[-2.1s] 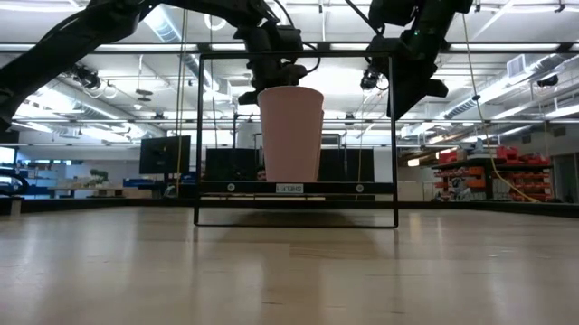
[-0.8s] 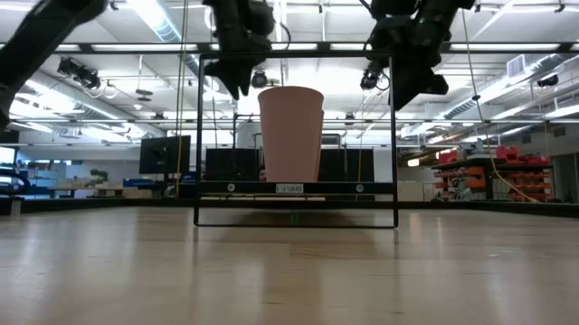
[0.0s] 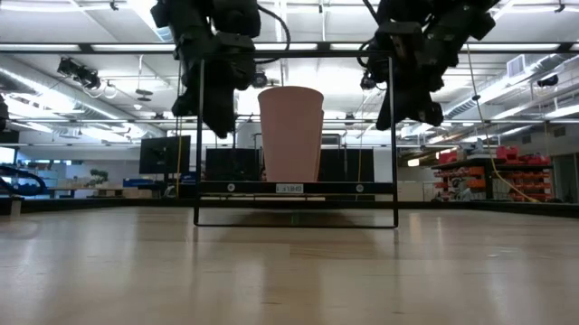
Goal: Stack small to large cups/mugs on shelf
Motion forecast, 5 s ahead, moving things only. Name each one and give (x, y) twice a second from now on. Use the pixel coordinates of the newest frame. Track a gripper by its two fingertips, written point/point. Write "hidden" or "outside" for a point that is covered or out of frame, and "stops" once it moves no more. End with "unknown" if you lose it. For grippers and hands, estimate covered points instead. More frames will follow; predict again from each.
robot's left gripper: (225, 137)/(231, 132) (239, 125)/(244, 118) (254, 117)/(259, 109) (241, 95)/(245, 87) (231, 62)/(234, 58) (261, 122)/(264, 118) (274, 125)/(277, 121) (269, 111)/(272, 107) (233, 17)/(234, 13) outside outside
robot's right gripper: (382, 128)/(382, 128) (383, 126)/(383, 127) (384, 127)/(384, 127) (381, 91)/(382, 93) (373, 34)/(373, 35) (371, 60)/(372, 61) (373, 60)/(373, 61) (375, 54)/(375, 55) outside outside outside

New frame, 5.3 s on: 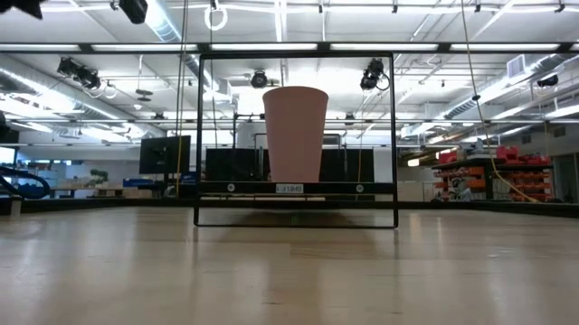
robot's left gripper: outside outside outside outside (142, 43)/(136, 35) (147, 78)/(141, 72) (147, 73)/(142, 68) stops
robot's right gripper: outside outside outside outside outside (523, 40)/(521, 41) stops

